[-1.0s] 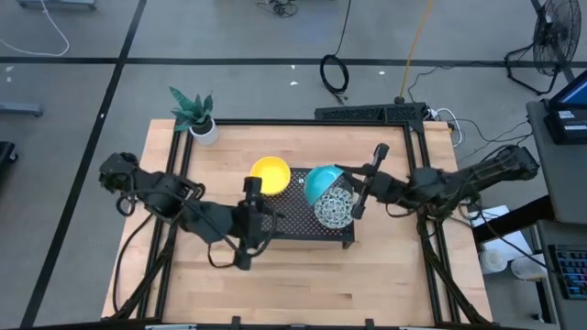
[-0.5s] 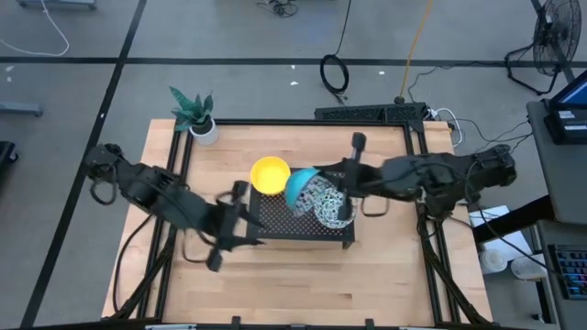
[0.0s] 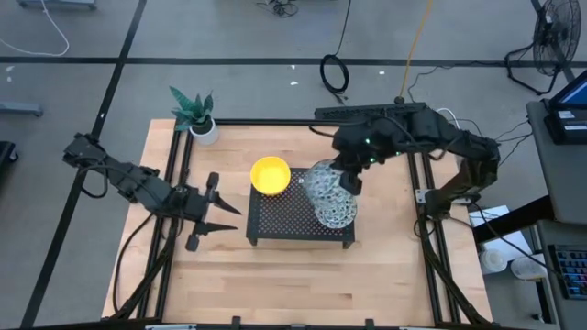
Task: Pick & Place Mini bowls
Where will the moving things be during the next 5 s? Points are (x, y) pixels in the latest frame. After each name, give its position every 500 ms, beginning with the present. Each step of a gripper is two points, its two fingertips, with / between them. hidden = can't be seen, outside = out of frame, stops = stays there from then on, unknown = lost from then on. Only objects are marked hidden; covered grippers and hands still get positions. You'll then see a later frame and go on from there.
teal bowl with patterned interior: (326, 182) (335, 198) (336, 204) stops
robot's left gripper: (243, 214)/(239, 228) (236, 213)/(232, 225) (236, 213)/(232, 225) (236, 213)/(232, 226) (236, 214)/(232, 225) (236, 212)/(232, 225) (236, 216)/(233, 227) (232, 215)/(229, 227) (232, 210)/(229, 220) stops
robot's right gripper: (328, 169)/(328, 169) (341, 183)/(341, 182) (342, 190)/(342, 190) (340, 192)/(342, 189) (355, 197)/(356, 192) (381, 171)/(381, 165) (379, 176)/(379, 169) (372, 186)/(373, 179) (369, 179)/(372, 172) stops

